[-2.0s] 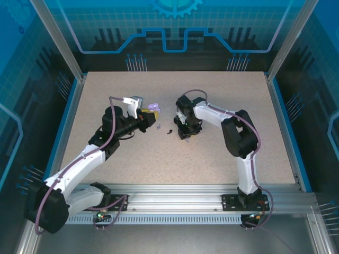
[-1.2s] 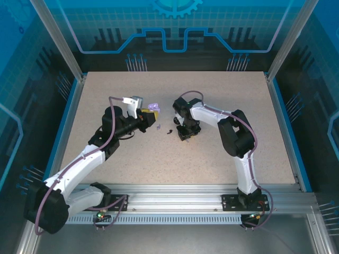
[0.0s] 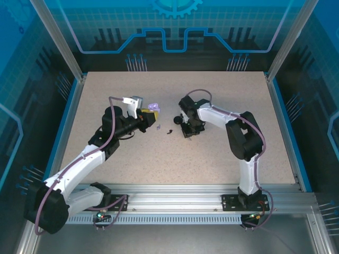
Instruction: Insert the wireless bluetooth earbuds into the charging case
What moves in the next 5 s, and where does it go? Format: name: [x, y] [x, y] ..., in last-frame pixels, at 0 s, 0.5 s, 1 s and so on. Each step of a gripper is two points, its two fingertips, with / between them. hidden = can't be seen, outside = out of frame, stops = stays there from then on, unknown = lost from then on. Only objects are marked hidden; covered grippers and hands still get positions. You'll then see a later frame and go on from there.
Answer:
purple charging case: [154, 108] [158, 112] [166, 119] [172, 117] [178, 114] [179, 113] [177, 111] stops
purple earbud: [190, 138] [190, 132] [189, 124] [186, 114] [184, 107] [181, 108] [178, 109] stops
robot's left gripper: [154, 112]/[156, 113] [158, 115]/[160, 116] [166, 122]/[168, 123] [171, 121]/[173, 122] [178, 118]/[180, 119] [179, 116]/[181, 118] [178, 114]/[180, 116] stops
robot's right gripper: [188, 136]/[190, 136] [190, 130]/[192, 130] [188, 120]/[190, 121] [187, 111]/[189, 111] [185, 103]/[187, 103] [180, 103]/[183, 103] [179, 104]/[181, 104] stops

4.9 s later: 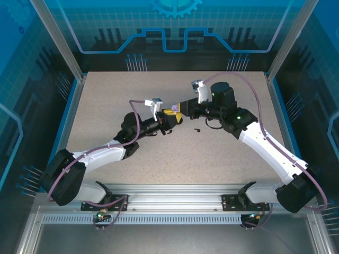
robot's left gripper: [179, 112]/[180, 114] [179, 113]/[181, 115] [179, 113]/[181, 115] [179, 113]/[181, 115] [179, 113]/[181, 115] [179, 114]/[181, 116] [180, 115]/[182, 117] [182, 116]/[183, 119] [184, 117]/[185, 119] stops
robot's right gripper: [179, 105]/[181, 104] [178, 105]/[181, 105] [178, 107]/[180, 105] [177, 108]/[181, 106] [176, 108]/[183, 106] [176, 109]/[183, 106] [174, 112]/[181, 108] [173, 114]/[180, 110] stops

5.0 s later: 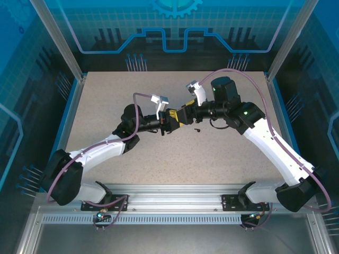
purple charging case: [181, 115] [182, 114] [182, 116] [183, 117] [184, 119] [183, 119] [183, 119] [183, 119] [182, 119] [182, 119] [171, 117]
robot's left gripper: [185, 117]/[186, 119] [186, 116]/[187, 119] [187, 119]/[188, 122] [186, 120]/[187, 123] [185, 121]/[186, 124] stops
robot's right gripper: [175, 114]/[182, 109] [176, 114]/[183, 108] [177, 111]/[183, 106] [180, 108]/[187, 103] [183, 112]/[190, 107] [180, 116]/[188, 110] [181, 116]/[189, 110] [188, 114]/[192, 111] [186, 117]/[190, 114] [184, 119]/[189, 115] [185, 117]/[193, 111]

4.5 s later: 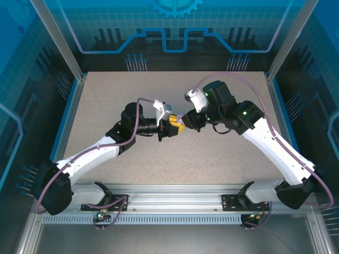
purple charging case: [182, 119] [171, 117] [161, 115] [152, 113] [150, 114] stops
purple earbud: hidden hidden hidden [158, 127] [158, 127] [159, 127] [163, 128] [165, 130] stops
robot's left gripper: [183, 123]/[184, 126] [183, 122]/[184, 126] [164, 115]/[165, 118] [152, 117]/[154, 119] stops
robot's right gripper: [183, 119]/[189, 115] [186, 117]/[194, 111] [191, 117]/[200, 114] [168, 126]/[174, 124] [155, 121]/[156, 121] [157, 126]/[158, 125] [161, 127]/[163, 126] [163, 126]/[166, 125] [160, 126]/[166, 123] [160, 129]/[166, 127] [156, 137]/[161, 134]

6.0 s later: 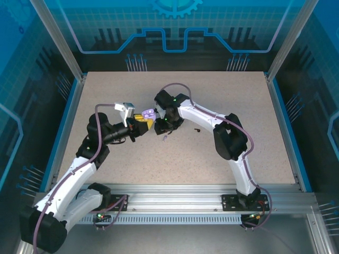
purple earbud: [165, 138] [165, 138] [165, 138] [165, 139] [165, 139] [169, 139] [175, 140] [186, 133] [189, 133] stops
robot's right gripper: [159, 133]/[165, 132] [163, 133]/[169, 133] [164, 136]/[170, 136] [163, 137]/[168, 137] [163, 137]/[169, 137] [165, 137]/[168, 137] [173, 139]/[176, 139] [186, 130]/[188, 131] [188, 131]/[192, 131] stops

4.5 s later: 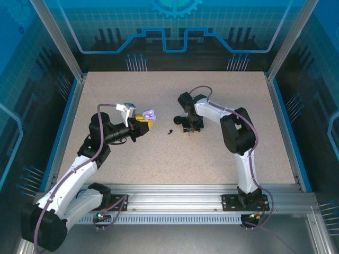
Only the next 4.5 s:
purple charging case: [149, 115] [149, 115] [149, 115] [149, 115] [151, 116] [158, 117] [164, 115] [170, 111] [173, 110] [175, 111]
purple earbud: [151, 112] [151, 112] [151, 112] [151, 112] [154, 113] [160, 114] [166, 111] [171, 108] [174, 106] hidden
purple earbud: [189, 133] [189, 133] [190, 133] [190, 133] [192, 134] hidden hidden hidden [179, 106] [176, 108]
robot's left gripper: [150, 119]/[152, 121] [150, 119]/[152, 121] [150, 119]/[152, 121] [150, 119]/[152, 121] [151, 120]/[153, 122] [159, 120]/[161, 122] [166, 119]/[167, 120] [171, 117]/[173, 118] [176, 114]/[177, 116] [177, 114]/[178, 116]
robot's right gripper: [188, 132]/[193, 132] [188, 132]/[192, 132] [188, 133]/[192, 132] [188, 133]/[191, 133] [190, 134]/[192, 134] [191, 125]/[193, 125] [190, 108]/[192, 108] [185, 100]/[187, 100] [177, 103]/[179, 102] [176, 104]/[178, 103]

